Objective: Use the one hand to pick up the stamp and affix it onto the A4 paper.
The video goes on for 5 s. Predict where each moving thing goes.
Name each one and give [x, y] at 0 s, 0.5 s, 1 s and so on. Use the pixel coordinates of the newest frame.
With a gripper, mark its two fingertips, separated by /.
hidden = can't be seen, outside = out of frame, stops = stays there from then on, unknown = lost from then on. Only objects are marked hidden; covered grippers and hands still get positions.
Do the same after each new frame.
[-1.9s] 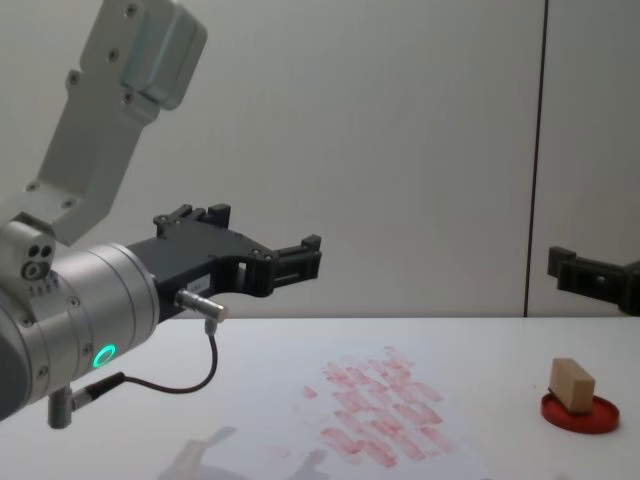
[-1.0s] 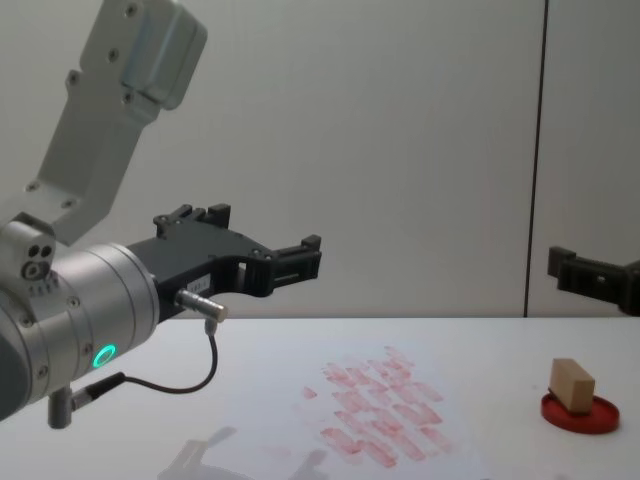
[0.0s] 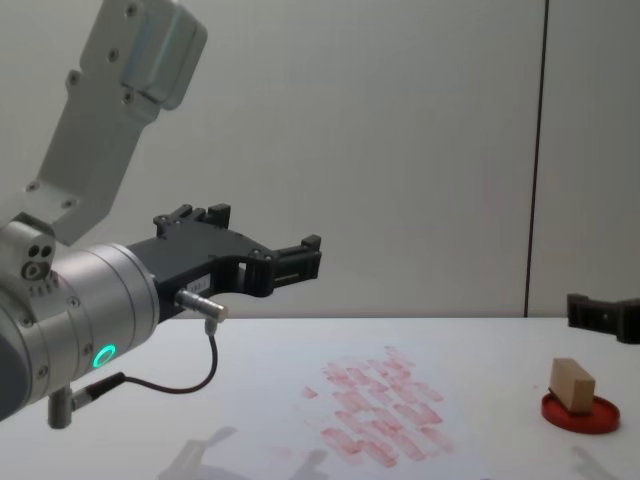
wooden block stamp: [572, 385] [572, 385] [572, 385] [572, 385] [571, 385] [568, 384] [572, 373] [576, 361] [580, 371] [570, 386] [562, 391]
round red ink pad: [580, 412] [580, 412] [580, 412] [580, 412] [580, 412] [580, 412] [580, 412] [579, 411] [579, 411] [573, 410] [566, 412]
right gripper: [573, 309]/[638, 299] [574, 329]/[638, 321] [542, 345]/[630, 342] [519, 368]/[607, 362] [534, 374]/[601, 367] [546, 365]/[571, 362] [552, 353]/[576, 350] [558, 341]/[581, 339] [563, 349]/[586, 347] [554, 364]/[577, 361] [546, 369]/[569, 366]

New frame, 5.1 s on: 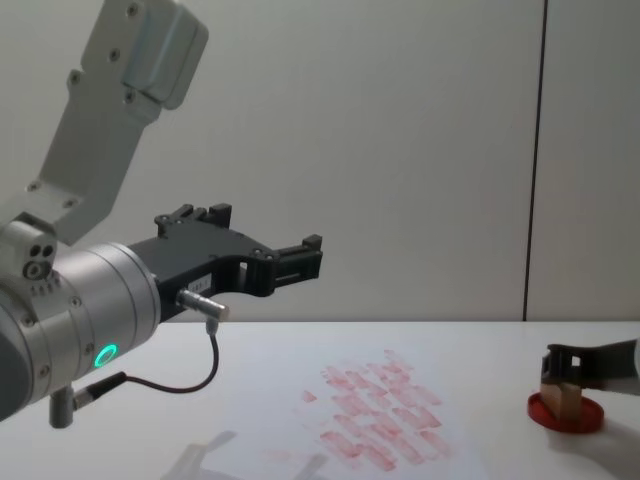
wooden block stamp: [561, 392] [557, 389] [530, 313] [481, 282] [434, 328] [409, 359] [411, 371] [411, 377] [404, 380] [401, 380] [400, 373]
white paper with red marks: [339, 413] [340, 409] [340, 409] [340, 409] [340, 409] [340, 409] [340, 409] [336, 410] [329, 412] [326, 411] [324, 405]
right gripper: [545, 370]/[568, 367] [541, 367]/[564, 364] [515, 292]/[538, 290] [466, 263]/[489, 261] [419, 307]/[441, 305] [393, 337]/[416, 335] [393, 347]/[416, 345] [391, 351]/[415, 349] [386, 354]/[411, 352] [385, 353]/[409, 351] [384, 346]/[408, 344]

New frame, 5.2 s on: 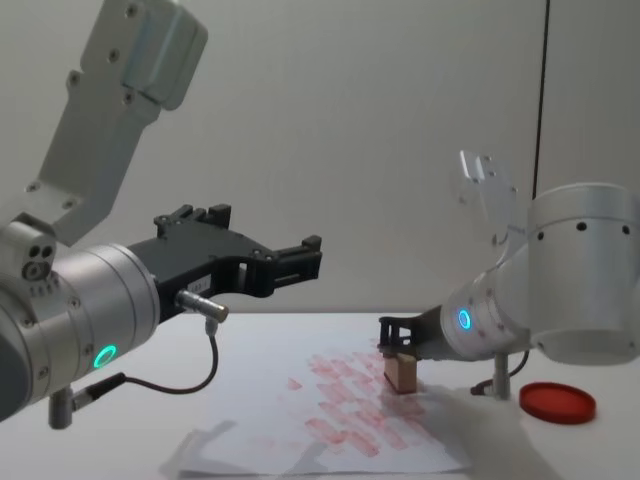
wooden block stamp: [400, 369] [409, 289] [449, 256] [508, 290] [536, 331] [543, 358] [548, 359] [555, 365] [561, 371] [562, 377] [564, 382]
right gripper: [384, 342]/[408, 340] [393, 266]/[417, 264] [432, 234]/[456, 233] [492, 267]/[516, 266] [520, 306]/[544, 304] [527, 333]/[551, 331] [532, 333]/[556, 331] [538, 341]/[562, 339] [539, 332]/[573, 330] [530, 298]/[591, 298] [522, 265]/[609, 265]

